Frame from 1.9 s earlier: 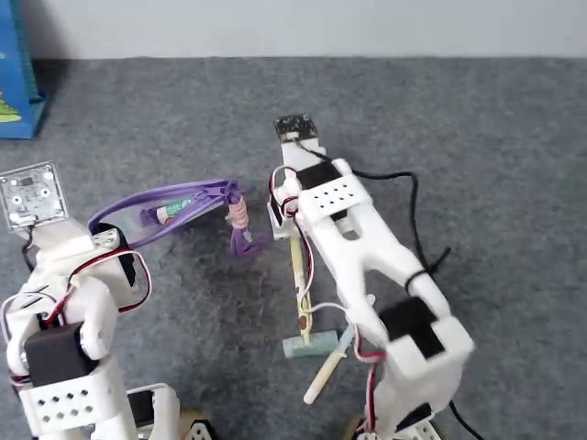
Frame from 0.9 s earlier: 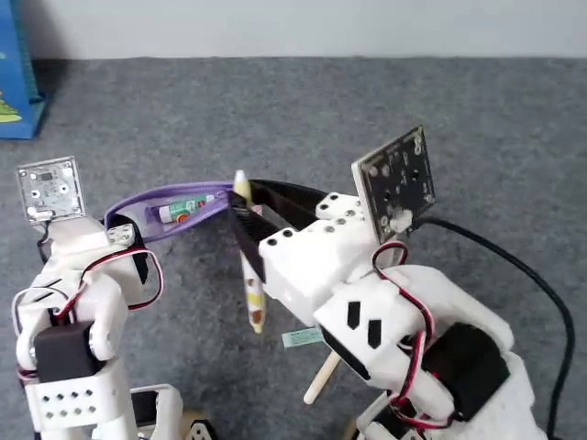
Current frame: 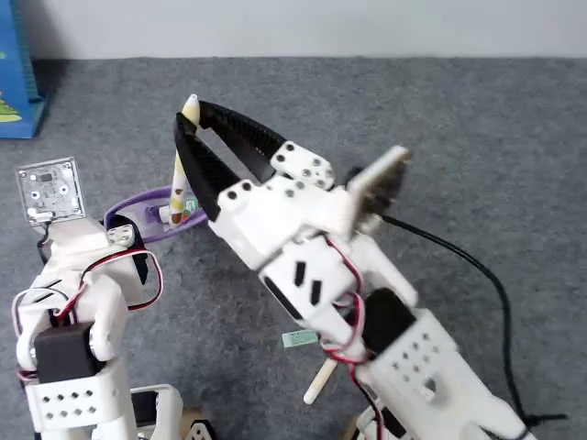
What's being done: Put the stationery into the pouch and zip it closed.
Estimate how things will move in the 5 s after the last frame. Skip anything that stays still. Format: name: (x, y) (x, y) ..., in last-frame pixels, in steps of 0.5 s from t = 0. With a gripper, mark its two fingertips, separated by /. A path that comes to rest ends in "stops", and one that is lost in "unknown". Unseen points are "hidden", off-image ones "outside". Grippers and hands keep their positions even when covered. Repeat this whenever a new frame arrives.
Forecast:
purple mesh zipper pouch: (174, 210) (174, 208) (174, 210) (174, 210) (174, 209) (174, 210) (174, 211) (175, 213) (176, 215) (176, 217) (181, 224)
yellow patterned pen: (183, 161) (180, 178) (174, 214) (173, 222) (173, 222) (173, 222) (173, 222) (172, 223) (171, 224) (169, 225) (169, 230)
cream and pale blue pen: (339, 349) (339, 349) (339, 349) (339, 349) (339, 349) (339, 349) (339, 349) (336, 328) (330, 292) (310, 246) (264, 188)
orange and black marker: (182, 217) (182, 217) (183, 217) (184, 217) (185, 217) (185, 216) (185, 217) (185, 219) (185, 220) (185, 222) (186, 230)
left gripper: (105, 218)/(113, 214) (105, 218)/(113, 214) (105, 218)/(113, 214) (105, 218)/(113, 214) (105, 218)/(113, 214) (104, 219)/(112, 215) (104, 220)/(112, 216) (105, 221)/(113, 217) (105, 221)/(114, 218) (106, 222)/(114, 219) (112, 227)/(122, 224)
right gripper: (179, 114)/(199, 102) (177, 141)/(195, 131) (184, 183)/(222, 158) (243, 233)/(284, 209) (315, 283)/(353, 266) (347, 303)/(384, 295) (355, 299)/(378, 302) (352, 273)/(368, 277) (339, 232)/(357, 232) (319, 186)/(337, 182) (276, 132)/(294, 124)

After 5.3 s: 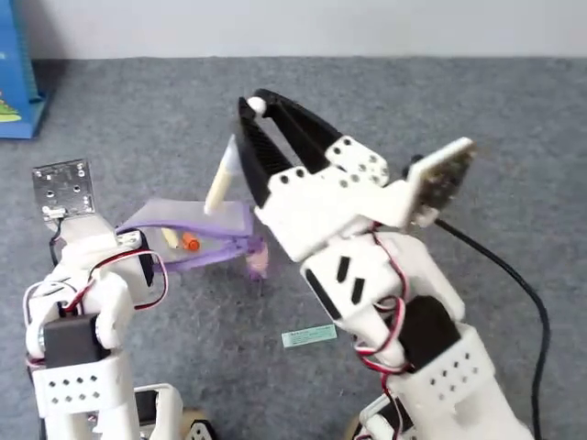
purple mesh zipper pouch: (189, 233) (189, 232) (188, 231) (183, 225) (177, 218) stops
yellow patterned pen: (170, 236) (169, 234) (168, 232) (163, 230) (157, 228) (152, 228) stops
cream and pale blue pen: (234, 156) (220, 176) (206, 197) (198, 213) (194, 224) (190, 225) (180, 220) stops
orange and black marker: (189, 240) (191, 240) (193, 240) (189, 231) (183, 218) hidden hidden hidden hidden hidden hidden
right gripper: (241, 98)/(260, 90) (224, 124)/(241, 115) (207, 149)/(222, 139) (199, 185)/(213, 174) (199, 221)/(213, 210) (210, 226)/(228, 215) (247, 241)/(281, 224) (289, 279)/(323, 266) (301, 321)/(328, 305) (310, 344)/(325, 317) (309, 342)/(319, 322)

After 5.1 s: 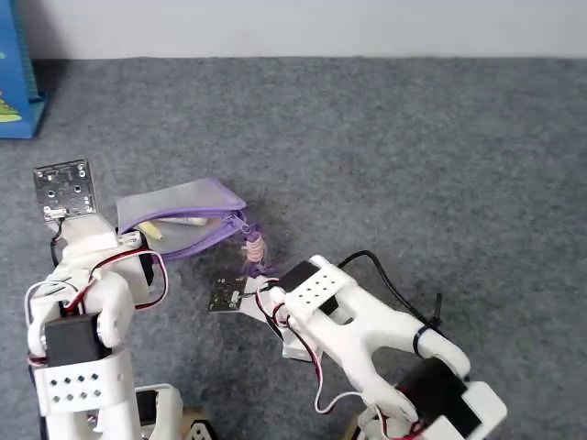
purple mesh zipper pouch: (178, 218) (179, 218) (180, 217) (180, 217) (180, 217) (180, 217) (180, 217) (185, 220) (204, 233) stops
yellow patterned pen: (150, 229) (151, 229) (151, 229) (151, 229) (151, 229) (151, 229) (150, 229) (154, 230) (171, 231) (174, 234) (175, 237)
cream and pale blue pen: (180, 220) (180, 220) (180, 220) (180, 220) (180, 220) (180, 220) (180, 220) (184, 222) (202, 231) (206, 236) (207, 237)
mint green eraser: hidden hidden (338, 311) hidden hidden hidden hidden hidden hidden (292, 229) (258, 206)
left gripper: (119, 232)/(131, 230) (120, 232)/(132, 230) (120, 232)/(132, 230) (120, 232)/(132, 230) (120, 232)/(132, 230) (120, 232)/(132, 230) (119, 232)/(131, 230) (123, 229)/(135, 228) (138, 215)/(149, 217) stops
right gripper: (309, 341)/(317, 323) (321, 327)/(331, 308) (329, 319)/(339, 299) (328, 319)/(338, 301) (328, 318)/(338, 300) (325, 313)/(337, 296) (323, 308)/(336, 291) (318, 298)/(333, 283) (303, 269)/(322, 254) (272, 228)/(297, 210) (238, 206)/(265, 187)

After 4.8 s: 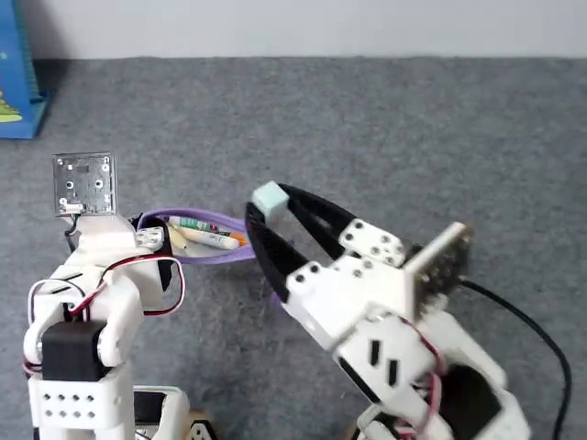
purple mesh zipper pouch: (206, 236) (206, 236) (206, 233) (206, 234) (206, 236) (206, 236) (206, 236) (206, 236) (206, 236) (206, 234) (260, 225)
yellow patterned pen: (175, 236) (176, 237) (177, 238) (175, 238) (174, 237) (174, 237) (173, 237) (173, 237) (173, 237) (173, 235) (257, 216)
mint green eraser: (271, 203) (239, 210) (215, 210) (201, 226) (192, 239) (193, 238) (194, 238) (194, 237) (194, 237) (195, 236) hidden
left gripper: (141, 214)/(152, 217) (141, 214)/(152, 217) (141, 214)/(152, 217) (141, 214)/(152, 217) (141, 215)/(152, 217) (141, 215)/(152, 218) (141, 215)/(152, 218) (141, 216)/(152, 219) (141, 217)/(152, 219) (141, 213)/(152, 214) (227, 196)/(249, 206)
right gripper: (249, 203)/(278, 184) (220, 210)/(246, 192) (198, 207)/(221, 192) (204, 215)/(229, 192) (220, 228)/(249, 202) (248, 240)/(277, 218) (275, 252)/(305, 235) (277, 253)/(302, 240) (275, 253)/(295, 243) (283, 266)/(304, 253) (283, 279)/(303, 264)

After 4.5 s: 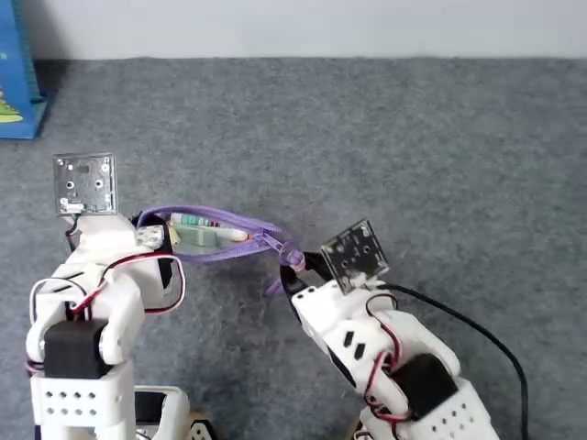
purple mesh zipper pouch: (206, 234) (260, 225) (303, 220) (307, 227) (308, 223) (309, 223) (309, 223) (307, 208) (278, 202) (266, 210) (265, 212)
yellow patterned pen: (173, 235) (257, 216) (327, 207) (340, 224) (338, 215) (338, 214) (338, 214) (324, 203) (289, 195) (278, 201) (271, 205)
mint green eraser: (195, 236) hidden hidden (320, 229) (315, 222) (315, 221) (315, 221) hidden hidden hidden hidden
orange and black marker: (220, 232) hidden hidden hidden (274, 224) (274, 224) (274, 224) hidden hidden hidden (249, 231)
left gripper: (141, 213)/(152, 214) (227, 196)/(249, 206) (288, 183)/(322, 200) (255, 191)/(304, 216) (226, 237)/(276, 273) (216, 223)/(270, 262) (238, 220)/(287, 256) (252, 221)/(280, 245) (241, 233)/(254, 244) (234, 247)/(246, 257) (234, 250)/(245, 258)
right gripper: (283, 266)/(304, 253) (283, 279)/(303, 264) (284, 288)/(303, 272) (292, 280)/(311, 267) (300, 267)/(321, 255) (303, 266)/(324, 253) (303, 266)/(324, 254) (305, 263)/(326, 252) (310, 250)/(330, 240) (325, 221)/(346, 207) (347, 181)/(368, 167)

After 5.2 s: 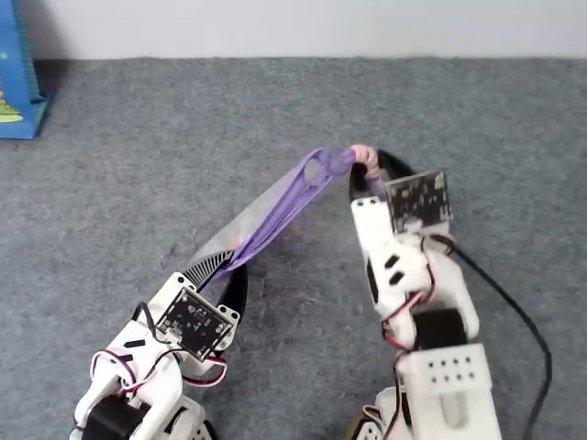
purple mesh zipper pouch: (264, 213) (303, 199) (338, 226) (344, 238) (354, 249) stops
yellow patterned pen: (268, 206) (295, 195) (308, 206) (324, 215) (328, 222) stops
cream and pale blue pen: hidden (289, 211) (311, 239) (321, 243) (338, 249) stops
mint green eraser: hidden hidden (299, 225) (309, 232) (318, 234) stops
green and white glue stick: hidden hidden (271, 259) (275, 259) (286, 256) stops
orange and black marker: (249, 231) (288, 214) (316, 249) (326, 253) (344, 262) stops
left gripper: (234, 250)/(245, 258) (231, 254)/(238, 257) (224, 251)/(229, 253) (212, 246)/(220, 248) (187, 241)/(201, 245) (194, 263)/(205, 266) (199, 276)/(208, 278) (199, 291)/(207, 293) (198, 299)/(206, 302) stops
right gripper: (357, 163)/(378, 151) (406, 134)/(425, 127) (408, 134)/(426, 129) (411, 154)/(449, 150) (406, 191)/(440, 187) (391, 240)/(409, 239) (379, 276)/(390, 275) (370, 306)/(380, 305) (367, 319)/(376, 318) stops

